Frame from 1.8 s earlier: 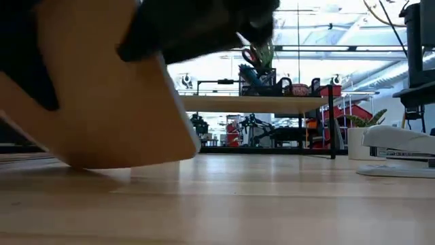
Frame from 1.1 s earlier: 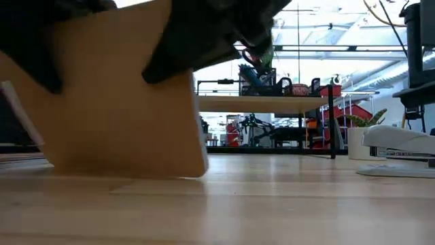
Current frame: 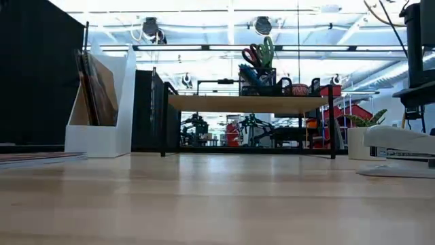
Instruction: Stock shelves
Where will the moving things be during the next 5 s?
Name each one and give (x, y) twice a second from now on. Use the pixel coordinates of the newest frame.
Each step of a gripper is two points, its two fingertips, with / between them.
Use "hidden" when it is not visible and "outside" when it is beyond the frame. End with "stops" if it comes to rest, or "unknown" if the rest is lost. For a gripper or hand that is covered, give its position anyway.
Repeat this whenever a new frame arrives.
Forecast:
brown notebook: hidden hidden hidden hidden hidden hidden hidden (116, 1) (134, 4) (144, 11) (136, 20)

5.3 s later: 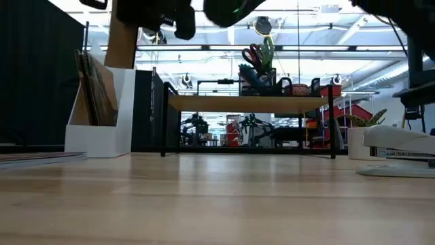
brown notebook: (124, 22) (125, 33) (124, 48) (123, 63) (118, 75) (115, 83) (108, 98) (106, 99) (104, 100) (103, 101) hidden
right gripper: (119, 17)/(124, 18) (118, 33)/(124, 34) (117, 49)/(123, 51) (116, 66)/(122, 67) (111, 82)/(118, 83) (108, 90)/(119, 92) (96, 96)/(124, 99) (91, 111)/(125, 111) (86, 126)/(125, 124) (81, 142)/(125, 138) (76, 164)/(120, 158)

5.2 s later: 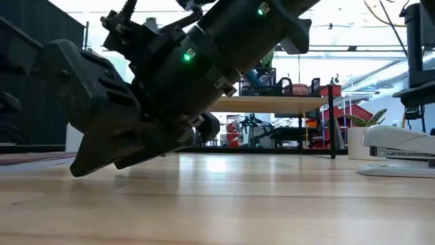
pink landscape notebook: (24, 161) (28, 164) (33, 167) (37, 169) (41, 169) (42, 165) (44, 164) (45, 156) (106, 110) (130, 33) (119, 9)
right gripper: (75, 173)/(118, 165) (72, 160)/(116, 159) (69, 147)/(113, 152) (67, 135)/(110, 146) (70, 144)/(112, 162) (65, 144)/(108, 168) (57, 146)/(93, 162) (54, 147)/(68, 151) (125, 85)/(131, 88) outside outside

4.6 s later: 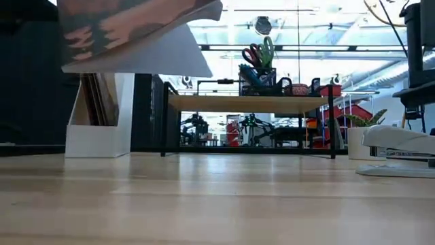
pink landscape notebook: (133, 17) (116, 7) (124, 7) (136, 9) (135, 12) (137, 17) (156, 27) (176, 33) (186, 33) stops
right gripper: outside outside outside outside outside outside outside (176, 35)/(180, 33) (184, 45)/(185, 43) (189, 49)/(184, 47) (187, 48)/(181, 49)

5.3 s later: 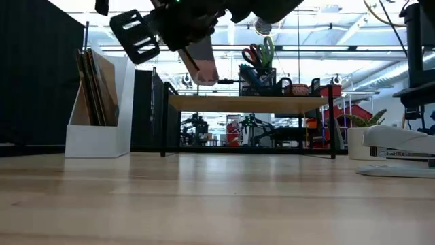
brown notebook: (103, 101) (103, 101) (103, 101) (103, 101) (103, 101) (99, 101) (96, 100) (91, 100) (83, 99) (78, 99) (75, 99)
pink landscape notebook: (184, 31) (168, 29) (107, 35) (113, 27) (119, 19) (115, 34) (110, 55) (105, 74) (100, 85) (94, 93) (88, 100)
white magazine holder: (101, 110) (101, 110) (101, 110) (101, 110) (101, 110) (98, 110) (94, 109) (90, 109) (84, 108) (81, 108) (80, 108)
right gripper: (184, 44)/(178, 46) (168, 27)/(162, 29) (127, 13)/(122, 14) (127, 14)/(122, 15) (127, 16)/(123, 15) (119, 37)/(118, 37) (110, 64)/(112, 64) (101, 88)/(106, 88) (96, 101)/(102, 101) (87, 110)/(102, 111) (74, 106)/(108, 107)

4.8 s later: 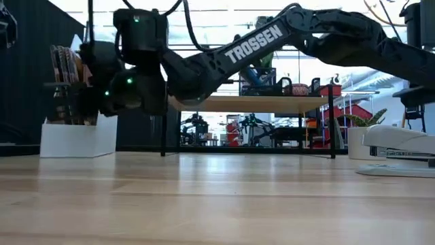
brown notebook: (75, 99) (75, 99) (75, 99) (83, 100) stops
right gripper: (77, 105)/(108, 110) (69, 107)/(107, 104) (76, 123)/(110, 120) (86, 124)/(117, 122) (87, 109)/(119, 110) (88, 96)/(118, 99) (94, 92)/(118, 94) (94, 77)/(117, 76) (94, 61)/(117, 58) (169, 35)/(178, 32) (232, 14)/(239, 9)

